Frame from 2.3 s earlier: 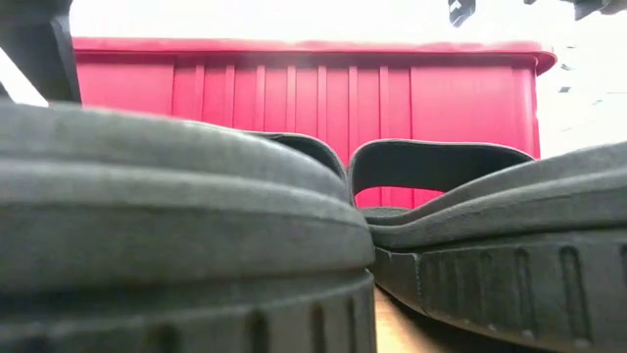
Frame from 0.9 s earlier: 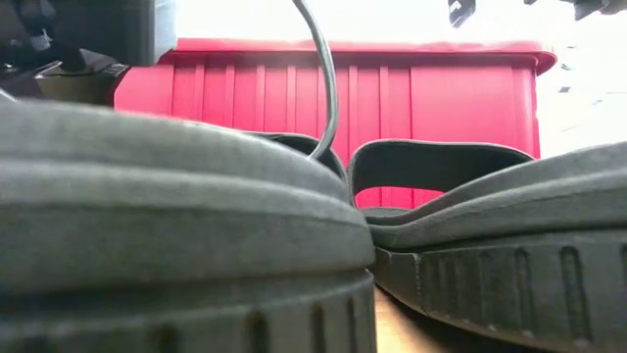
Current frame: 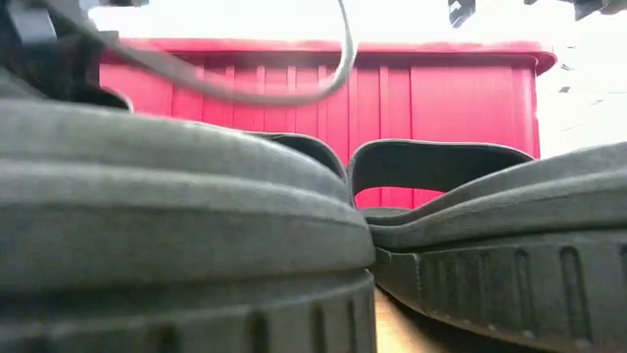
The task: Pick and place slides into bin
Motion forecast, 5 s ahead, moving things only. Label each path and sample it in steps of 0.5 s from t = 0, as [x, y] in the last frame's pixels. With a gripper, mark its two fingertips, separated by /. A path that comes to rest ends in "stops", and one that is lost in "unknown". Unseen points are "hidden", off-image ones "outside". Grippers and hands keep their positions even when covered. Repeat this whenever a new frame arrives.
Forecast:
black slide sandal: [44, 172] hidden [167, 10] [217, 5] [214, 18] hidden hidden hidden hidden hidden hidden
black slide sandal: [176, 235] [245, 211] [240, 206] stops
left gripper: [83, 132]/[78, 118] [118, 74]/[113, 59] outside outside outside outside [188, 89]/[198, 79] [191, 115]/[201, 105] [190, 118]/[199, 108] [186, 118]/[196, 108] [182, 118]/[192, 108]
right gripper: outside outside outside [416, 0]/[426, 0] [414, 8]/[420, 2] [408, 27]/[414, 16] [403, 44]/[411, 33] [402, 50]/[410, 38] [406, 51]/[413, 40] [411, 53]/[418, 41] [415, 54]/[423, 42]

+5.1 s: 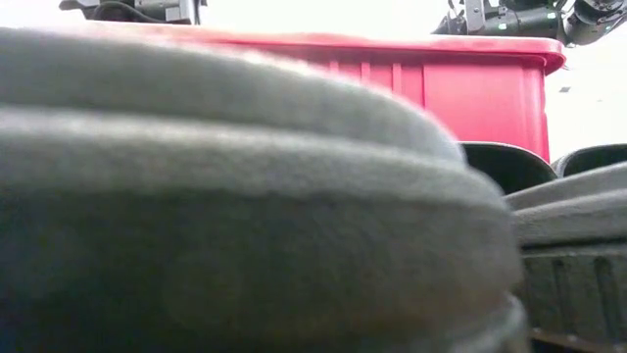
left gripper: [181, 118]/[191, 108] [181, 118]/[195, 106] [179, 110]/[197, 98] [176, 98]/[199, 85] [172, 86]/[200, 71] [176, 103]/[206, 88] [179, 85]/[206, 74] [196, 64]/[220, 54] [218, 26]/[226, 25] outside outside
right gripper: [416, 54]/[424, 42] [416, 54]/[424, 42] [416, 54]/[424, 42] [416, 54]/[424, 42] [416, 54]/[424, 42] [416, 54]/[424, 42] [416, 54]/[424, 42] [411, 51]/[419, 39] [406, 32]/[409, 15] outside outside

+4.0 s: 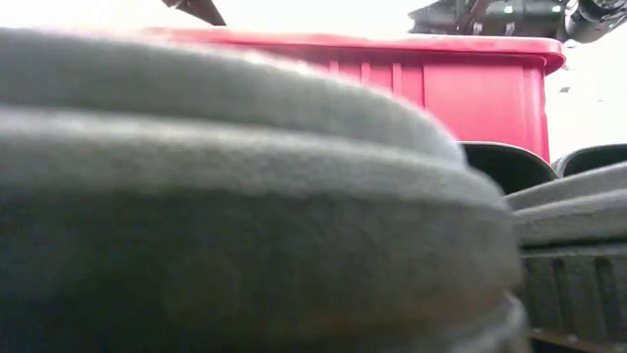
black slide sandal: [240, 206] [240, 206] [240, 206] [240, 206] [240, 206] [240, 206] [240, 206] [240, 200] [215, 206] [178, 205] [182, 150]
left gripper: [218, 26]/[226, 25] outside outside outside outside outside [284, 108]/[284, 64] [260, 149]/[257, 104] [262, 167]/[262, 131] [263, 152]/[263, 124] [259, 114]/[259, 92]

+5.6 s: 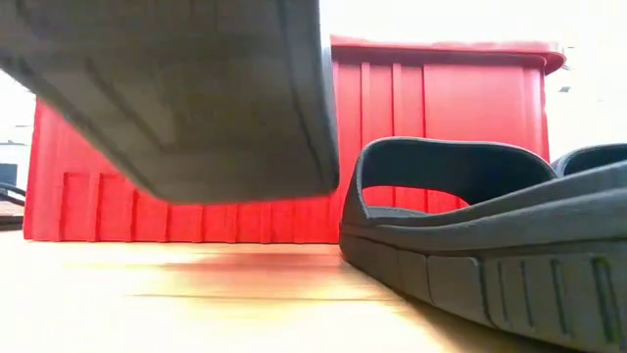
black slide sandal: [186, 83] [228, 33] hidden [246, 1] [240, 16] hidden hidden hidden hidden hidden hidden
left gripper: [255, 69]/[255, 54] outside outside outside outside [201, 54]/[211, 44] [204, 77]/[214, 68] [206, 113]/[216, 103] [201, 132]/[211, 123] [196, 137]/[211, 126] [191, 139]/[216, 120]
right gripper: outside outside outside outside outside [413, 15]/[411, 5] [408, 31]/[410, 20] [402, 47]/[408, 35] stops

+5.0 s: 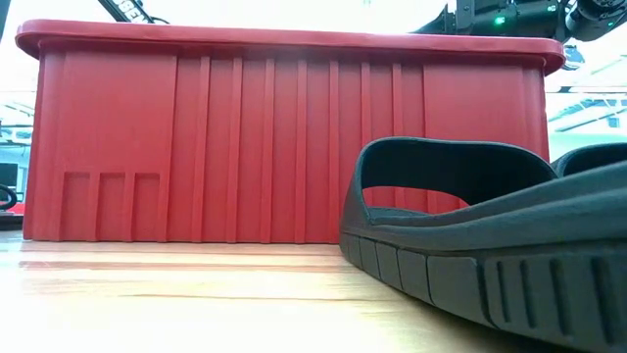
left gripper: [191, 139]/[216, 120] [193, 135]/[219, 115] [197, 121]/[224, 102] [204, 94]/[233, 74] [206, 59]/[235, 44] [230, 35]/[255, 29] outside outside outside outside outside
right gripper: [402, 48]/[408, 35] [402, 48]/[408, 35] [401, 48]/[407, 35] [400, 46]/[406, 34] [404, 24]/[404, 10] [436, 5]/[434, 0] outside outside outside outside outside

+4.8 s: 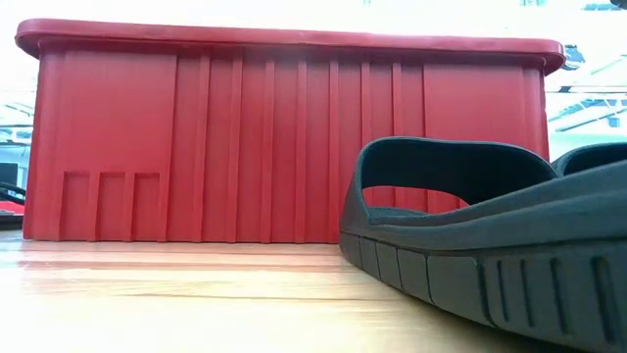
black slide sandal: [509, 243] [509, 243] [509, 242] [507, 240] [509, 226] [512, 189] [513, 161] [509, 147] [451, 69] [387, 39] [326, 10]
left gripper: outside [442, 112]/[461, 98] [437, 165]/[454, 153] [430, 210]/[446, 200] [429, 210]/[443, 201] [429, 209]/[442, 200] [428, 205]/[440, 196] [426, 198]/[438, 189] [402, 83]/[411, 74] [372, 20]/[382, 10] outside

